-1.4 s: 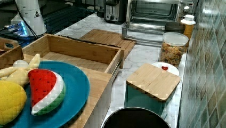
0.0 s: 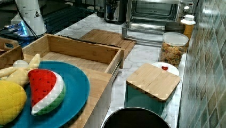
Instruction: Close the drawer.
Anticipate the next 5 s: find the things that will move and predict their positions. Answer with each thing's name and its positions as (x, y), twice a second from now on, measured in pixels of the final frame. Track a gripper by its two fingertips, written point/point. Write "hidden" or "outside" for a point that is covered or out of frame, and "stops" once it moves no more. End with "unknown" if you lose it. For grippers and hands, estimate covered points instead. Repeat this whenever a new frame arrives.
wooden drawer with black handle: (72, 59) (72, 59) (72, 59) (72, 59) (72, 59) (69, 62) (57, 78) hidden hidden hidden hidden
black robot gripper: (110, 19)/(112, 19) (108, 25)/(109, 26) (105, 31)/(107, 32) (101, 37)/(103, 37) (97, 41)/(99, 41) (92, 46)/(94, 46) (84, 55)/(86, 56) (77, 63)/(79, 63) (72, 66)/(75, 67) stops

